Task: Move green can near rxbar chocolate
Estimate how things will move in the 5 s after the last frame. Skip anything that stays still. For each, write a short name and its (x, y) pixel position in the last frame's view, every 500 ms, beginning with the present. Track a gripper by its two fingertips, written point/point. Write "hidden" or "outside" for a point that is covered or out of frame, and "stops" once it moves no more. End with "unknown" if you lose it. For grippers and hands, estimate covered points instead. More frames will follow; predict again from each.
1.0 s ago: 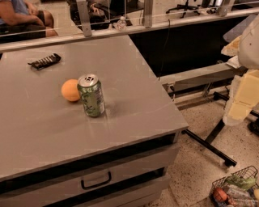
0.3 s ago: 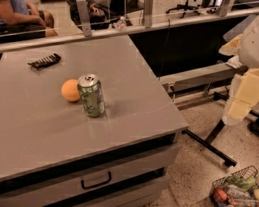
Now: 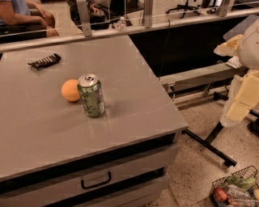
robot gripper: (224, 124)/(215, 51) (209, 130)/(192, 51) (187, 137)/(168, 55) (159, 136)/(150, 61) (140, 129)/(142, 63) (136, 129)/(137, 62) (122, 122)/(127, 60) (113, 117)/(121, 60) (104, 115)/(115, 64) (95, 113)/(107, 69) (88, 107)/(98, 76)

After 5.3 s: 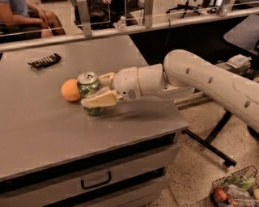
green soda can: (91, 94) (95, 78) (100, 53) (95, 43) (87, 41) (78, 43) (70, 46) (67, 47) (63, 48) (64, 50) (63, 51)
robot gripper: (83, 103)/(91, 80) (87, 86)/(95, 66) (92, 59)/(100, 41) (87, 48)/(95, 34) (79, 46)/(87, 32) (70, 48)/(79, 34) (62, 49)/(71, 37) (59, 50)/(68, 38) (55, 51)/(64, 39) (50, 55)/(68, 35) (58, 59)/(80, 35)

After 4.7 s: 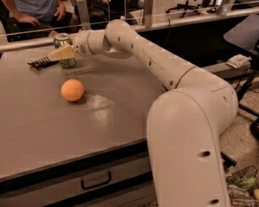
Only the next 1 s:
robot gripper: (49, 57)/(69, 34) (63, 61)/(86, 35) (76, 64)/(104, 35)

